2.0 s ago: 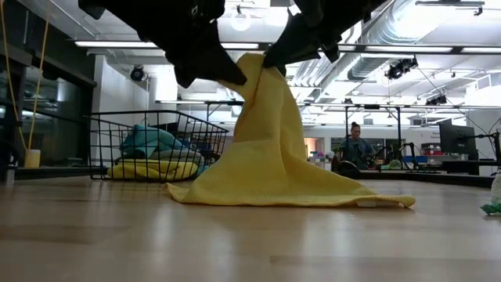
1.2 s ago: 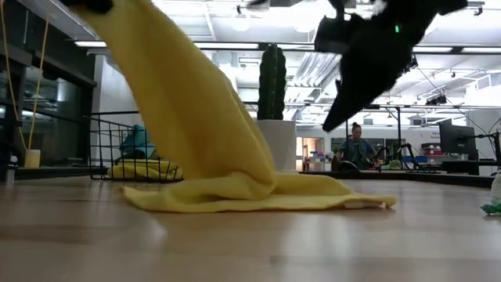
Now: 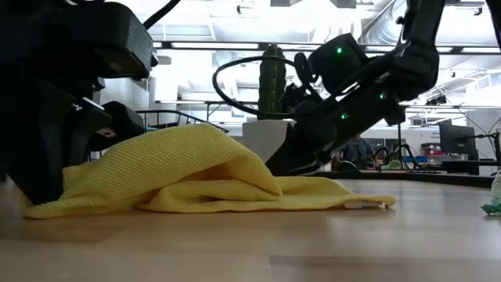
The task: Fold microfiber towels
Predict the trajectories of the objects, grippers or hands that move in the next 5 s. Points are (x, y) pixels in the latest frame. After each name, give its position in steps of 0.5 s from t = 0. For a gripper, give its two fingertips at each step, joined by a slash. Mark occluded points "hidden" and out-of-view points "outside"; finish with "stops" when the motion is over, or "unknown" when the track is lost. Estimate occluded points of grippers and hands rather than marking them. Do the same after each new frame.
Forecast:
yellow microfiber towel: (200, 177) (200, 176) (219, 159) (247, 106) (295, 80) (319, 124) (313, 159) (301, 186) (317, 182) (317, 201) (321, 209)
robot's left gripper: (63, 185)/(63, 185) (72, 182)/(72, 182) (87, 109)/(87, 109) (165, 1)/(165, 1) (207, 11)/(207, 11) (220, 70)/(220, 70) (194, 97)/(194, 97) (143, 165)/(141, 167) (103, 168)/(73, 181) (64, 158)/(24, 170) (172, 103)/(159, 116)
robot's right gripper: (260, 176)/(262, 181) (246, 186)/(248, 189) (256, 110)/(256, 110) (311, 33)/(311, 33) (361, 14)/(361, 14) (372, 54)/(372, 54) (400, 127)/(400, 127) (415, 167)/(411, 165) outside outside (474, 182)/(427, 176)

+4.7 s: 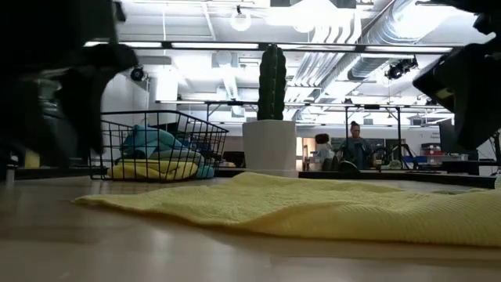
yellow microfiber towel: (317, 208) (324, 210) (329, 212) (329, 214) (329, 214) (329, 214) (329, 214) (329, 214) (324, 211) (318, 202) (326, 194)
robot's left gripper: (96, 136)/(65, 148) (210, 98)/(206, 108) (228, 109)/(228, 116) (216, 124)/(214, 133) (220, 121)/(219, 130) (221, 121)/(219, 130) (253, 106)/(259, 111) (275, 170)/(278, 173) (273, 167)/(273, 167) (241, 172)/(241, 172) (242, 173)/(242, 173)
robot's right gripper: outside/(475, 145) (471, 218)/(431, 206) outside/(446, 184) outside outside/(458, 139) outside outside (481, 141)/(437, 148) outside (437, 224)/(437, 224) (442, 196)/(442, 196)

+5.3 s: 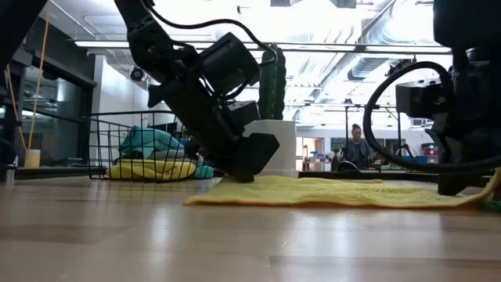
robot's left gripper: (252, 170)/(252, 170) (248, 140)/(248, 140) (233, 114)/(233, 114) (207, 117)/(198, 118) (208, 137)/(195, 134) (194, 165)/(179, 164) (196, 187)/(189, 190) (183, 189)/(182, 189) stops
robot's right gripper: (446, 196)/(446, 196) (452, 190)/(452, 190) (429, 164)/(429, 164) (421, 161)/(421, 161) (420, 161)/(420, 161) (419, 161)/(419, 161) (414, 158)/(414, 158) (421, 140)/(421, 140) outside/(469, 157) outside/(479, 163) outside/(489, 178)

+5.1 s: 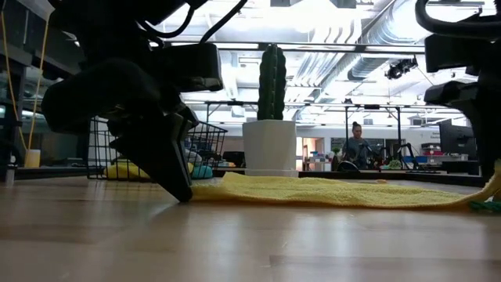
yellow microfiber towel: (337, 191) (326, 176) (311, 156) (302, 156) (298, 168) (293, 181) (291, 186) stops
robot's left gripper: (181, 191)/(181, 191) (150, 150)/(150, 150) (63, 45)/(63, 45) (181, 88)/(181, 88) (163, 129)/(163, 129) (165, 129)/(165, 129) (159, 122)/(157, 122) (171, 117)/(161, 117) (156, 160)/(156, 160) (192, 151)/(192, 151) (163, 161)/(163, 161)
robot's right gripper: outside/(493, 178) (482, 124)/(481, 124) outside (394, 84)/(394, 84) (380, 101)/(380, 101) (377, 103)/(377, 103) (364, 101)/(366, 95) (378, 104)/(374, 98) (374, 102)/(372, 96) (371, 101)/(370, 95) (369, 100)/(369, 95)

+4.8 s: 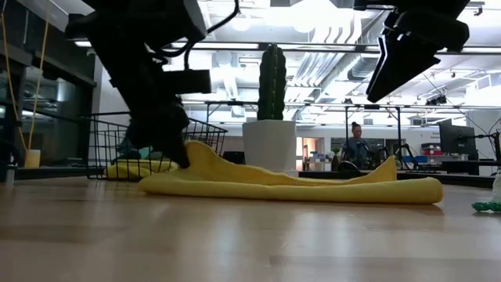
robot's left gripper: (188, 152)/(188, 152) (146, 161)/(146, 161) (148, 65)/(148, 65) (188, 108)/(188, 108) (218, 164)/(218, 164) (219, 178)/(219, 178) (234, 112)/(233, 112) (219, 170)/(219, 170) (220, 181)/(220, 181) stops
robot's right gripper: (370, 100)/(369, 95) (367, 106)/(372, 102) (407, 164)/(394, 159) (335, 162)/(335, 162) (282, 162)/(282, 162) (267, 189)/(267, 189) (265, 181)/(265, 181) (265, 181)/(265, 181) (276, 189)/(276, 189) (264, 169)/(264, 169) (278, 122)/(278, 122)

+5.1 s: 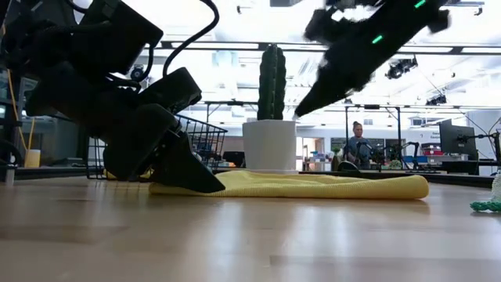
yellow microfiber towel: (289, 186) (288, 186) (287, 186) (287, 186) (287, 186) (287, 185) (284, 179) (285, 174) (284, 172) (290, 173) (291, 175)
robot's left gripper: (219, 183)/(219, 183) (219, 169)/(219, 169) (183, 105)/(179, 102) (157, 168)/(141, 175) (159, 179)/(143, 186) (148, 185)/(143, 187) (112, 177)/(111, 177) (162, 138)/(162, 138) (141, 159)/(141, 159) (110, 119)/(110, 119) (156, 140)/(156, 140)
robot's right gripper: (291, 117)/(291, 117) (375, 130)/(372, 131) (377, 129)/(365, 130) (378, 130)/(366, 132) (431, 179)/(406, 176) (427, 209)/(414, 204) (436, 182)/(436, 182) (414, 156)/(414, 156) (411, 156)/(411, 156) (453, 136)/(453, 136) (414, 152)/(414, 152)

